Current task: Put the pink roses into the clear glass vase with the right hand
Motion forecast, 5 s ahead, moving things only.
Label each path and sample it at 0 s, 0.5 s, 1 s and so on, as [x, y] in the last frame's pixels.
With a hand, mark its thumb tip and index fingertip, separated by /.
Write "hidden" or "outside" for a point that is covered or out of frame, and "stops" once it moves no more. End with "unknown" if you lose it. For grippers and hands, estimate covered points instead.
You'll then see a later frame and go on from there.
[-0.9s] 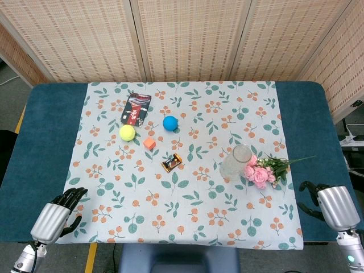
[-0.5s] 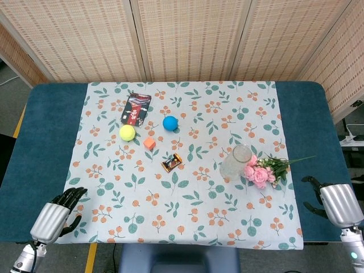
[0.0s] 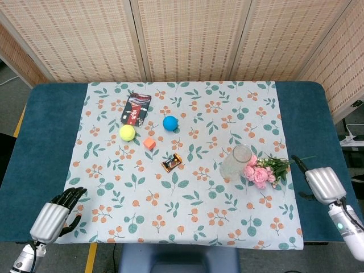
pink rose bouquet: [268, 170] [268, 170] [267, 179] [264, 187] [272, 203] [272, 172] [263, 157] [261, 146] [267, 140] [245, 145] [243, 138]
right robot hand: [299, 193]/[292, 156] [289, 187]/[279, 155] [282, 187]/[274, 165] [277, 189]/[267, 175] [284, 204]/[272, 187] [281, 184]/[274, 166] [270, 171]/[264, 155] [265, 162]/[261, 147] [268, 159]/[266, 141] [249, 165]/[261, 127] [277, 175]/[279, 138]

